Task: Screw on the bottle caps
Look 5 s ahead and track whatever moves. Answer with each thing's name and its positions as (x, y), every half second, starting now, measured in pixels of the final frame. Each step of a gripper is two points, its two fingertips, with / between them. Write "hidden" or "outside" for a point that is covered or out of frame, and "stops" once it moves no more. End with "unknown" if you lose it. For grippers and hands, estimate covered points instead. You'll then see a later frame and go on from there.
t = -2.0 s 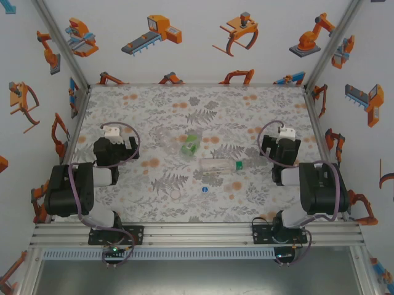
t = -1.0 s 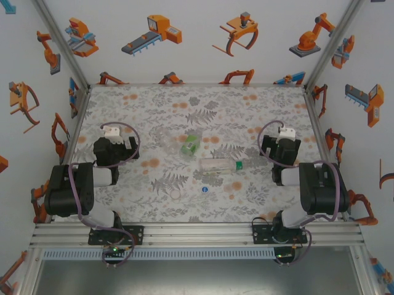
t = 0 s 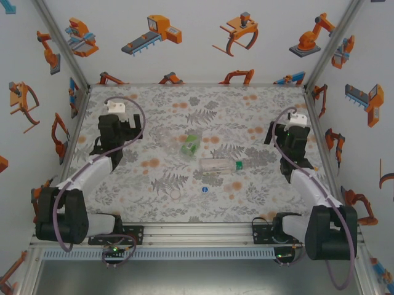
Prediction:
clear bottle with dark green band: (224, 165) (224, 165) (224, 165) (224, 165) (224, 165) (224, 165) (224, 166) (222, 161) (202, 132) (183, 117) (174, 121)
robot's left gripper: (116, 118)/(138, 118) (177, 115)/(190, 130) (214, 136)/(217, 156) (231, 156)/(230, 175) (231, 158)/(231, 176) (231, 161)/(230, 179) (231, 164)/(230, 176) (227, 158)/(228, 169) (211, 124)/(215, 137) (180, 111)/(186, 124) (169, 119)/(175, 135)
robot's right gripper: (273, 124)/(294, 128) (267, 135)/(286, 139) (268, 137)/(287, 140) (271, 137)/(290, 141) (270, 137)/(289, 141) (270, 137)/(289, 141) (270, 137)/(289, 141) (271, 138)/(290, 142) (269, 139)/(287, 143) (248, 143)/(263, 143) (233, 163)/(248, 161)

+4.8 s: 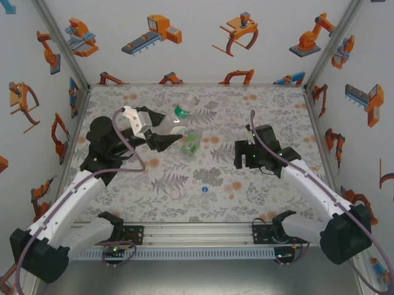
clear bottle with dark green band: (174, 120) (173, 124) (173, 125) (174, 125) (175, 125) (175, 125) (176, 125) (177, 125) (178, 125) (178, 126) (180, 128)
robot's right gripper: (235, 153)/(251, 151) (233, 171)/(246, 170) (226, 178)/(235, 177) (221, 176)/(232, 176) (221, 176)/(232, 176) (221, 178)/(231, 178) stops

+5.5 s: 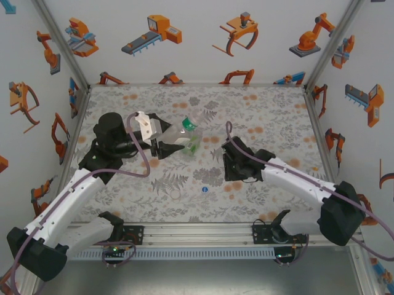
clear bottle with dark green band: (181, 130) (183, 145) (184, 156) (184, 163) (184, 162) (184, 158) (182, 153) (180, 150) (174, 144) (145, 123) (113, 109)
small white bottle cap: hidden (221, 156) (220, 157) (218, 158) (218, 159) (227, 157) hidden hidden hidden (226, 183) (226, 183)
robot's left gripper: (180, 127)/(183, 142) (185, 142)/(186, 158) (184, 152)/(184, 169) (186, 158)/(183, 175) (186, 157)/(184, 174) (184, 153)/(183, 170) (182, 149)/(182, 166) (179, 144)/(181, 161) (178, 142)/(181, 159) (142, 116)/(155, 129) (101, 107)/(119, 113)
robot's right gripper: (224, 168)/(232, 167) (219, 144)/(225, 141) (218, 154)/(221, 144) (216, 159)/(217, 148) (215, 159)/(215, 149) (223, 149)/(228, 143) (225, 170)/(232, 169) (222, 174)/(230, 173) (222, 173)/(232, 172) (196, 170)/(205, 167) (167, 182)/(177, 176)

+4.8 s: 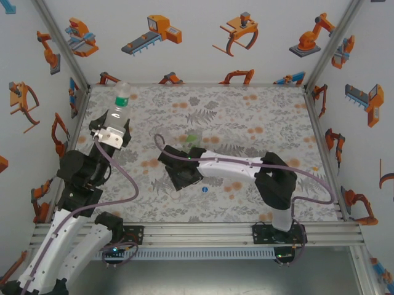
clear bottle with dark green band: (119, 111) (103, 106) (105, 106) (106, 106) (107, 106) (131, 114) (159, 126) (176, 150) (186, 165) stops
wide translucent bottle cap: (175, 194) (175, 194) (175, 194) (175, 194) (175, 194) hidden hidden (223, 159) (218, 163) (214, 165) (212, 167)
robot's left gripper: (113, 108)/(130, 116) (97, 106)/(115, 111) (99, 105)/(117, 111) (100, 105)/(118, 111) (101, 105)/(118, 111) (123, 105)/(137, 114) (165, 124)/(169, 139) (182, 151)/(180, 167) (186, 160)/(183, 176) stops
robot's right gripper: (175, 178)/(184, 174) (166, 186)/(177, 181) (166, 189)/(175, 184) (165, 189)/(174, 184) (166, 189)/(173, 185) (178, 173)/(186, 169) (207, 150)/(216, 147) (219, 150)/(225, 143) (215, 164)/(218, 153) (211, 167)/(212, 155) (210, 168)/(210, 156)

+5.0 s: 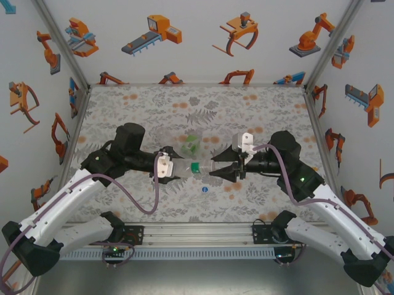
clear bottle with dark green band: (188, 168) (188, 169) (188, 169) (186, 167) (184, 165) (182, 161) (183, 162) (186, 162) (193, 162) (197, 161) (199, 161)
wide translucent bottle cap: (212, 167) (212, 167) (211, 167) (209, 165) (207, 162) (203, 156) (205, 158) (207, 157) (210, 156) (213, 155) (214, 154)
robot's left gripper: (187, 162)/(184, 178) (186, 163)/(183, 179) (186, 164)/(183, 179) (184, 162)/(182, 177) (183, 159)/(181, 175) (181, 155)/(180, 171) (182, 157)/(181, 173) (189, 156)/(188, 172) (198, 157)/(198, 172) (204, 157)/(204, 171) (206, 158)/(206, 172)
robot's right gripper: (210, 168)/(210, 156) (208, 168)/(209, 157) (208, 168)/(208, 157) (206, 164)/(207, 153) (204, 155)/(208, 148) (206, 144)/(210, 145) (205, 145)/(209, 145) (204, 142)/(208, 142) (211, 143)/(218, 145) (215, 141)/(223, 144) (215, 143)/(223, 145)

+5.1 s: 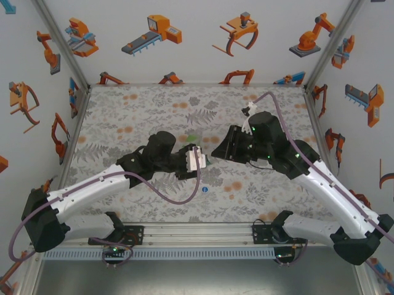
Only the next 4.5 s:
clear bottle with dark green band: (199, 161) (203, 158) (204, 157) (202, 166) (201, 177) (201, 177) (201, 177) (200, 175) (199, 170) (199, 167)
wide translucent bottle cap: (214, 154) hidden (222, 154) (221, 163) (219, 174) (219, 174) (220, 173) (219, 169) (215, 165) (213, 162)
robot's left gripper: (206, 157)/(207, 171) (212, 153)/(213, 168) (213, 153)/(214, 167) (211, 166)/(210, 180) (209, 176)/(205, 190) (209, 176)/(205, 190) (209, 176)/(205, 190) (208, 173)/(205, 187) (207, 167)/(206, 182) (207, 164)/(206, 178)
robot's right gripper: (216, 142)/(223, 144) (214, 143)/(224, 146) (220, 140)/(234, 142) (230, 162)/(237, 145) (219, 179)/(218, 156) (215, 179)/(212, 161) (213, 177)/(212, 163) (212, 171)/(212, 159) (212, 154)/(218, 151) (217, 148)/(223, 151)

